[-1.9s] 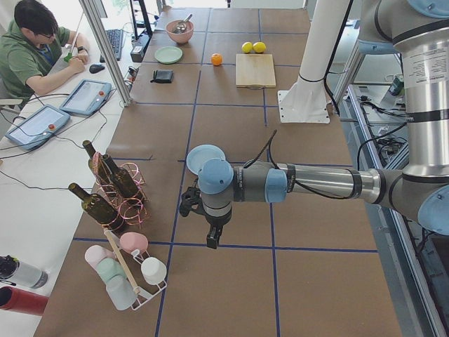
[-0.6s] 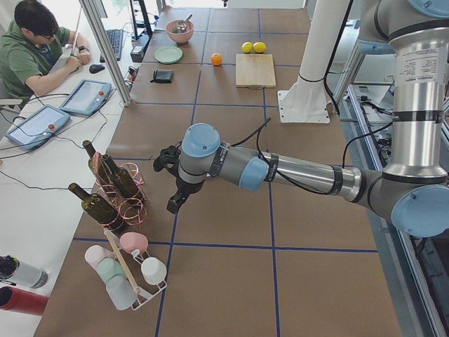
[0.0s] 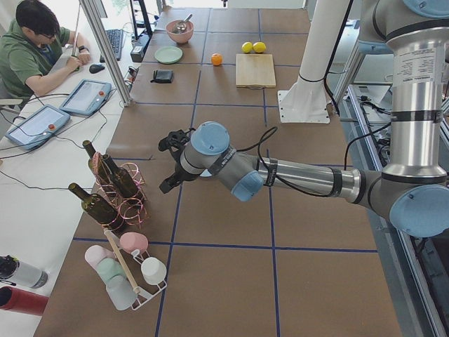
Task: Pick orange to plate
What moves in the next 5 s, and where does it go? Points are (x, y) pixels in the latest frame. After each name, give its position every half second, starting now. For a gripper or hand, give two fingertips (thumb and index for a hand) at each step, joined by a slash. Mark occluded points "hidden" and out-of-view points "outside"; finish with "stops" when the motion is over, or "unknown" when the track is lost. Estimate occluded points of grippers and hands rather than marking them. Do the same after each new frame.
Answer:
light blue plate: (206, 160) (206, 160) (206, 160) (206, 160) (206, 160) (207, 159) (204, 142) (200, 120) (205, 114) (210, 107) (213, 103)
hand on the left: (76, 58)/(82, 63) (75, 57)/(81, 62) (74, 56)/(80, 61) (73, 55)/(79, 60) (73, 55)/(79, 60) (72, 55)/(78, 60) (69, 54)/(75, 58) (67, 53)/(72, 57) stops
robot's left gripper: (168, 189)/(189, 175) (190, 185)/(203, 168) (199, 184)/(205, 167) (203, 177)/(204, 167) (204, 179)/(206, 170) (205, 175)/(205, 174) (205, 162)/(205, 161) (200, 132)/(200, 132) (212, 115)/(212, 115) (215, 114)/(215, 114) (211, 117)/(213, 104)

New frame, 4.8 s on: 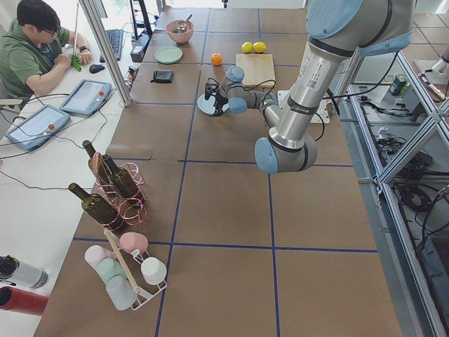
robot's left gripper: (213, 115)/(214, 107) (198, 125)/(206, 113) (170, 167)/(186, 155) (184, 231)/(198, 212) (198, 255)/(206, 230) (199, 248)/(206, 222) (199, 244)/(207, 218) stops
robot's right gripper: (226, 9)/(224, 3) (226, 9)/(224, 3) (226, 8)/(223, 4) (223, 8)/(219, 4) (216, 14)/(212, 9) (212, 32)/(208, 26) (211, 52)/(209, 45) (214, 59)/(212, 51) (217, 63)/(215, 55) (218, 65)/(215, 57) (215, 70)/(213, 63)

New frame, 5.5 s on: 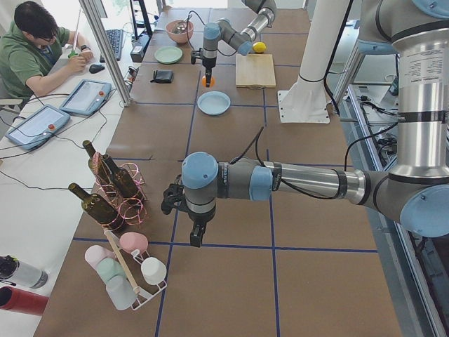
orange: (208, 81) (210, 92) (212, 101) stops
robot's left gripper: (199, 242)/(207, 217) (198, 241)/(206, 216) (198, 241)/(206, 216) (199, 240)/(207, 215) (199, 241)/(207, 216) (200, 242)/(208, 217) (203, 243)/(210, 218) (203, 244)/(210, 218) (205, 245)/(212, 219) stops
robot's right gripper: (208, 87)/(208, 80) (207, 104)/(208, 95) (212, 107)/(213, 98) (213, 108)/(214, 96) (208, 89)/(208, 79) (200, 47)/(198, 40) (204, 19)/(200, 12) (219, 7)/(217, 0) (229, 6)/outside stops

